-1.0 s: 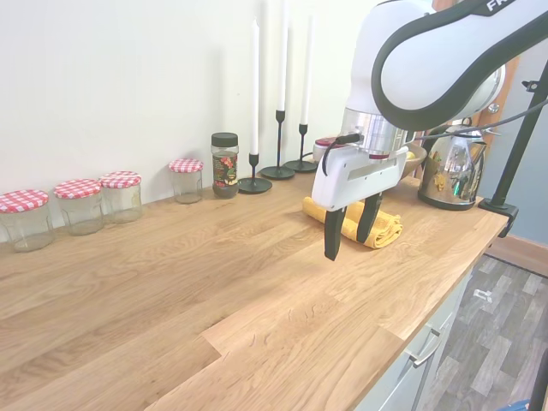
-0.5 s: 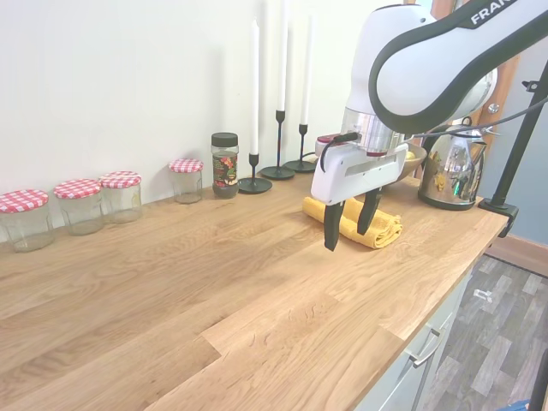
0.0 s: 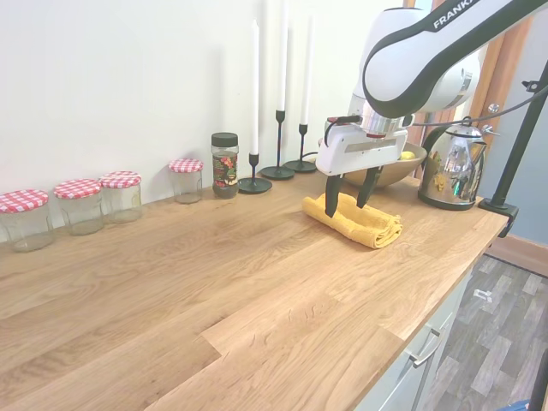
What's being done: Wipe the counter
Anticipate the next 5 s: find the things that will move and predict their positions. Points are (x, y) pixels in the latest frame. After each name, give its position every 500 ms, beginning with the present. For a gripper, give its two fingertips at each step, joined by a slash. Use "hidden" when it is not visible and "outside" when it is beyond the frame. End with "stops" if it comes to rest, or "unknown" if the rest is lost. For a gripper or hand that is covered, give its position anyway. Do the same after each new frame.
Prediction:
folded yellow towel: (353, 219) (353, 219) (353, 219) (353, 219) (355, 218) (359, 217) (361, 216) (343, 223) (302, 244) (265, 278) (251, 302)
robot gripper: (330, 216)/(360, 207) (340, 206)/(368, 200) (343, 212)/(371, 206) (346, 217)/(374, 211) (350, 218)/(374, 213) (354, 217)/(372, 212) (357, 217)/(371, 212) (339, 224)/(352, 218) (298, 244)/(311, 235) (260, 276)/(273, 264) (244, 296)/(259, 283)

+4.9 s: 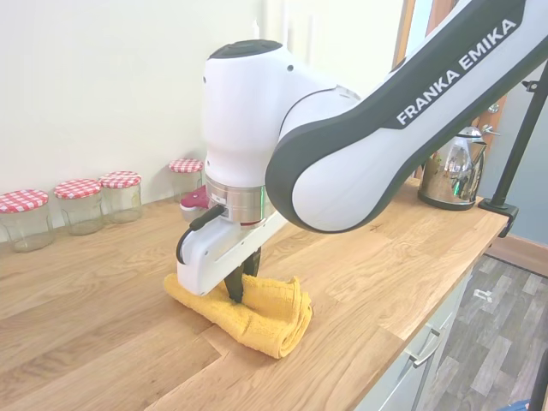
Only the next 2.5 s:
folded yellow towel: (244, 308) (281, 277) (319, 245) (351, 219) (362, 217) (368, 215)
robot gripper: (236, 302)/(251, 289) (275, 273)/(289, 262) (313, 244)/(327, 235) (346, 220)/(360, 214) (357, 217)/(371, 211) (364, 216)/(378, 210)

